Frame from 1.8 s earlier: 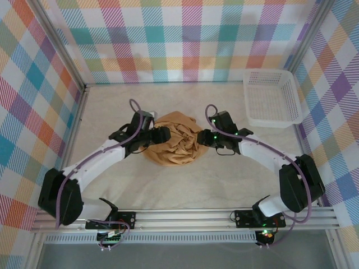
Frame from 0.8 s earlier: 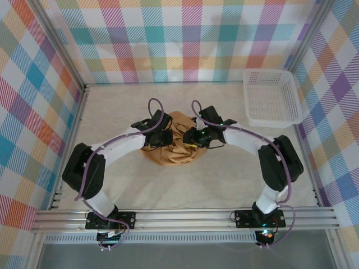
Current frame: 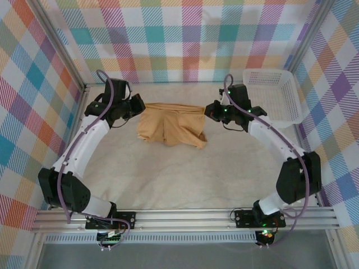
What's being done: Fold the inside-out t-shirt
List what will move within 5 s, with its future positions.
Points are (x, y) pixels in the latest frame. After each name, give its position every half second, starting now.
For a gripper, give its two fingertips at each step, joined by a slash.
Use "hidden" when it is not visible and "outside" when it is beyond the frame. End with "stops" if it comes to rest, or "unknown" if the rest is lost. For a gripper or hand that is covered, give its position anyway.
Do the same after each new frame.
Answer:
tan t-shirt: (172, 124) (173, 131) (173, 134) (184, 128) (197, 122) stops
robot's left gripper: (142, 106)/(142, 106) (153, 122)/(153, 122) (156, 121)/(156, 121) (143, 112)/(149, 107) (150, 130)/(158, 124) (163, 144)/(171, 140) (164, 143)/(165, 142) (164, 132)/(164, 132) (160, 129)/(168, 126) (158, 132)/(166, 130) (158, 136)/(162, 134)
robot's right gripper: (205, 113)/(205, 113) (195, 134)/(204, 138) (166, 132)/(176, 132) (181, 111)/(181, 111) (223, 109)/(223, 109) (222, 111)/(222, 111) (220, 112)/(220, 112) (220, 110)/(220, 110) (221, 108)/(221, 108) stops

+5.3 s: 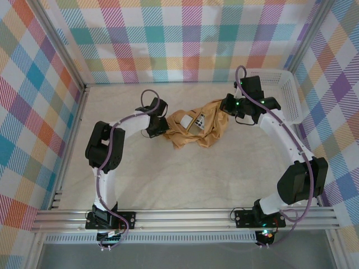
tan t-shirt: (198, 124) (173, 99) (166, 114) (170, 132) (174, 140) (174, 140) (176, 136) (179, 124) (173, 138) (174, 152) (174, 152)
robot's left gripper: (161, 132)/(161, 132) (99, 72)/(100, 72) (92, 64)/(92, 64) (122, 111)/(130, 106) (141, 167)/(149, 165) (148, 167)/(150, 166) (143, 142)/(143, 142) (88, 109)/(89, 109) (105, 109)/(105, 109) (121, 126)/(121, 126) (121, 126)/(121, 126)
robot's right gripper: (222, 106)/(222, 106) (239, 87)/(239, 87) (225, 98)/(225, 98) (216, 115)/(221, 118) (216, 140)/(227, 144) (214, 146)/(225, 151) (216, 141)/(217, 141) (235, 107)/(235, 107) (227, 104)/(229, 104) (208, 141)/(216, 143) (203, 152)/(209, 153)

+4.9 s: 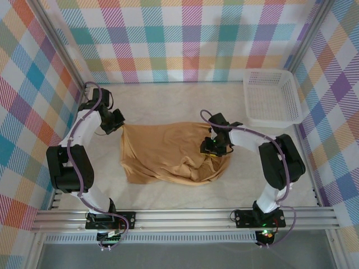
tan t-shirt: (174, 152) (174, 152) (183, 124) (185, 127) (179, 135) (173, 143) (175, 143) (178, 143) (182, 141) stops
robot's left gripper: (121, 126)/(121, 126) (121, 126)/(121, 126) (111, 125)/(112, 125) (105, 121)/(105, 121) (109, 112)/(109, 112) (140, 122)/(150, 119) (193, 153)/(201, 152) (190, 147)/(190, 147) (179, 150)/(179, 150) (191, 148)/(200, 147) (196, 150)/(196, 150)
robot's right gripper: (203, 152)/(210, 154) (206, 152)/(206, 152) (226, 113)/(227, 113) (223, 114)/(223, 114) (215, 124)/(215, 124) (214, 129)/(214, 129) (215, 130)/(215, 130) (222, 129)/(222, 130) (223, 129)/(227, 133) (222, 136)/(227, 139) (203, 146)/(208, 150)

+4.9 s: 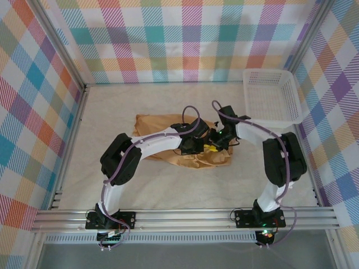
robot's left gripper: (196, 151)/(196, 151) (194, 150)/(194, 150) (187, 134)/(187, 134) (185, 138)/(185, 138) (183, 146)/(183, 146) (183, 147)/(183, 147) (182, 148)/(182, 148) (182, 147)/(182, 147) (164, 142)/(171, 139) (153, 140)/(158, 137) (131, 141)/(135, 138)
robot's right gripper: (205, 145)/(210, 148) (204, 140)/(204, 140) (209, 121)/(210, 121) (211, 125)/(211, 125) (202, 135)/(203, 135) (190, 141)/(190, 141) (192, 146)/(193, 146) (183, 141)/(189, 144) (186, 142)/(186, 142) (193, 124)/(193, 124) (205, 124)/(205, 124)

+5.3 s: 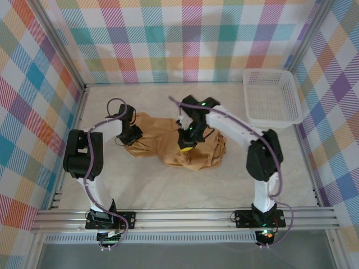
tan t-shirt: (178, 142) (174, 138) (176, 141) (177, 141) (173, 134) (170, 136) (168, 137) stops
robot's left gripper: (135, 141)/(138, 139) (136, 138)/(141, 134) (160, 130)/(170, 121) (178, 144)/(187, 135) (159, 135)/(159, 135) (147, 136)/(147, 136) (153, 135)/(155, 134) (169, 142)/(171, 140) (176, 138)/(176, 138) (175, 117)/(175, 117) (177, 128)/(177, 128)
robot's right gripper: (182, 149)/(182, 149) (187, 130)/(187, 130) (191, 140)/(191, 140) (195, 131)/(195, 131) (198, 128)/(198, 128) (197, 126)/(203, 129) (190, 131)/(196, 134) (181, 141)/(183, 142) (184, 145)/(184, 145) (190, 139)/(190, 139) (189, 136)/(192, 136)

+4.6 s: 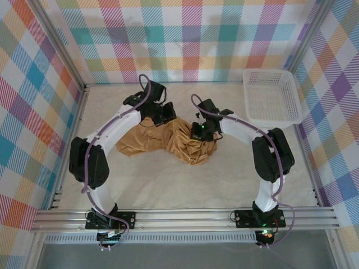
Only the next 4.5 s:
robot's left gripper: (174, 118)/(174, 118) (178, 127)/(178, 127) (176, 125)/(176, 125) (174, 124)/(174, 124) (174, 122)/(174, 122) (174, 122)/(174, 121) (174, 122)/(174, 121) (173, 122)/(173, 122) (173, 122)/(173, 122) (175, 121)/(175, 121)
robot's right gripper: (192, 138)/(192, 139) (185, 134)/(188, 135) (173, 136)/(179, 137) (179, 133)/(179, 133) (181, 153)/(186, 152) (177, 135)/(183, 135) (173, 134)/(181, 135) (174, 135)/(181, 135) (179, 134)/(179, 134) (176, 146)/(180, 145)

